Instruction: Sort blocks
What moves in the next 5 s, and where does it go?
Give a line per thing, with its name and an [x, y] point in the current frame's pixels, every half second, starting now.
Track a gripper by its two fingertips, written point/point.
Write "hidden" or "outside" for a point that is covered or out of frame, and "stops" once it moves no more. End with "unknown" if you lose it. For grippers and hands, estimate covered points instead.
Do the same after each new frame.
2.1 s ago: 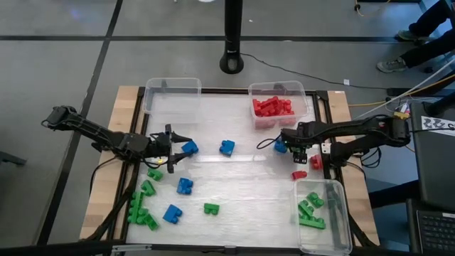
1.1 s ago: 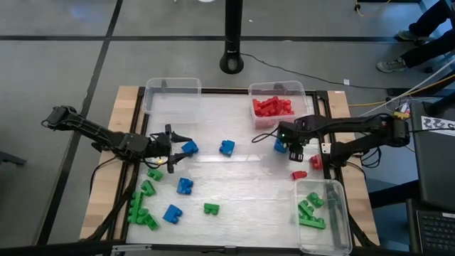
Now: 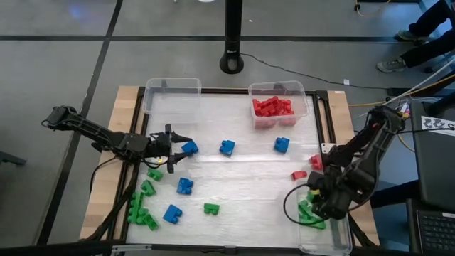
green block: [313, 197] [303, 195] [303, 195] [303, 196] [303, 196] [303, 196] [303, 196] [303, 196] hidden hidden [303, 196]
green block: [211, 209] [211, 209] [211, 209] [211, 209] [211, 209] [212, 209] [216, 210] [220, 210] [267, 200] [293, 199] [305, 203]
robot's left gripper: [192, 140]/[193, 152] [192, 140]/[193, 151] [192, 140]/[193, 152] [193, 157]/[193, 168] [193, 160]/[193, 172] stops
robot's right gripper: [312, 202]/[316, 191] [293, 198]/[295, 180] [250, 192]/[246, 174] [222, 206]/[216, 190] [213, 215]/[210, 198] [209, 216]/[207, 199] [209, 212]/[208, 204] [220, 216]/[218, 207] [263, 205]/[262, 194] [306, 204]/[307, 194] [312, 210]/[315, 191]

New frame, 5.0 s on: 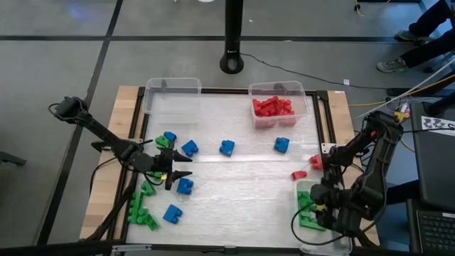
green block: [162, 142] [162, 142] [162, 142] hidden hidden hidden [168, 137] [170, 137] [171, 138] hidden hidden
blue block: [170, 137] [170, 137] [170, 137] [170, 136] [170, 135] [172, 135] [175, 131] [177, 127] stops
robot's left gripper: [192, 161]/[192, 173] [193, 159]/[193, 170] [189, 150]/[190, 161] [162, 142]/[166, 152] [159, 141]/[163, 151] [162, 138]/[165, 147] [164, 140]/[164, 141] [166, 144]/[166, 144] [176, 152]/[176, 152] [176, 144]/[178, 147] [176, 140]/[181, 145]
robot's right gripper: [309, 210]/[312, 190] [258, 181]/[258, 161] [222, 179]/[217, 163] [212, 184]/[207, 169] [211, 184]/[206, 169] [211, 184]/[206, 169] [211, 184]/[206, 169] [211, 184]/[206, 169] [217, 185]/[212, 168] stops

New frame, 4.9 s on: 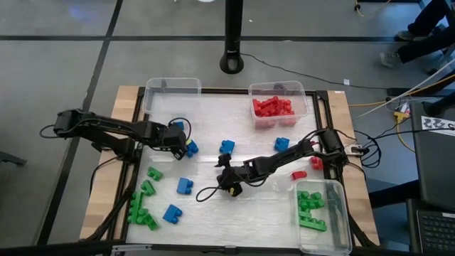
green block: hidden hidden [191, 146] [194, 148] [199, 152] [205, 155] [223, 159] [259, 181] hidden hidden hidden
robot's left gripper: [175, 140]/[180, 145] [179, 141]/[182, 144] [188, 149]/[188, 150] [199, 159]/[199, 159] [204, 164]/[204, 164] [206, 158]/[205, 161] [191, 138]/[192, 147] [189, 148]/[190, 155] stops
robot's right gripper: [221, 182]/[215, 167] [219, 182]/[214, 166] [223, 175]/[218, 159] [205, 160]/[205, 144] [199, 158]/[200, 145] [198, 153]/[198, 148] [212, 154]/[212, 149] [263, 188]/[261, 181] [296, 209]/[296, 202] [311, 213]/[312, 206] [320, 217]/[324, 206]

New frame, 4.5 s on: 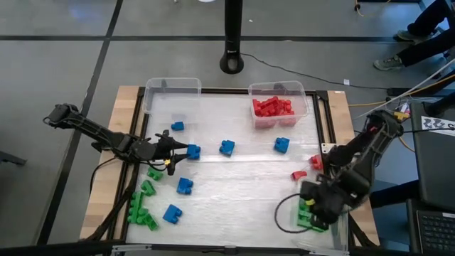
robot's left gripper: [189, 147]/[191, 154] [189, 147]/[191, 154] [189, 147]/[191, 154] [190, 146]/[191, 154] [191, 146]/[193, 154] [194, 141]/[196, 149] [185, 155]/[185, 164] [171, 170]/[171, 179] [168, 175]/[169, 184] [160, 176]/[161, 184] [160, 170]/[161, 179]
robot's right gripper: [311, 213]/[312, 206] [320, 217]/[324, 206] [301, 203]/[305, 188] [259, 175]/[258, 158] [227, 180]/[222, 166] [224, 186]/[219, 173] [220, 185]/[216, 171] stops

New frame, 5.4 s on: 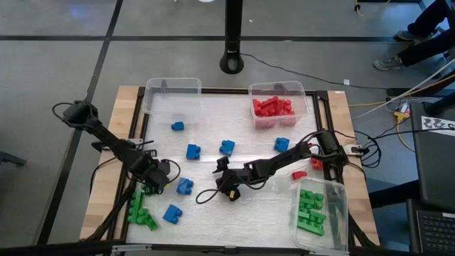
green block: [148, 188] hidden hidden hidden hidden hidden hidden hidden hidden hidden [167, 182]
robot's left gripper: [157, 170]/[158, 178] [161, 172]/[161, 180] [151, 180]/[153, 189] [148, 185]/[147, 193] [159, 176]/[159, 185] [172, 179]/[171, 187] [182, 174]/[181, 186] [168, 169]/[168, 188] [166, 171]/[166, 190] [165, 170]/[164, 188] [164, 174]/[165, 184]

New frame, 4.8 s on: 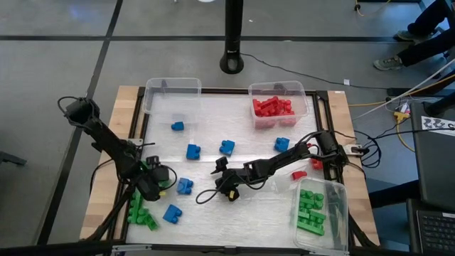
green block: [163, 183] [173, 180] [184, 177] [195, 177] [198, 176] [200, 172] [201, 168] [229, 174] [261, 183] [280, 195] [300, 208]
robot's left gripper: [164, 173]/[165, 187] [165, 176]/[166, 184] [186, 173]/[186, 182] [197, 171]/[196, 180] [200, 170]/[199, 179] [201, 169]/[199, 180] [193, 165]/[192, 180] stops
robot's right gripper: [216, 188]/[211, 174] [214, 188]/[210, 174] [201, 186]/[197, 170] [203, 191]/[196, 176] [202, 187]/[198, 179] [200, 183]/[200, 181] [202, 179]/[202, 178] [222, 177]/[222, 177] [268, 198]/[268, 198] [308, 213]/[308, 213] [316, 215]/[318, 207]

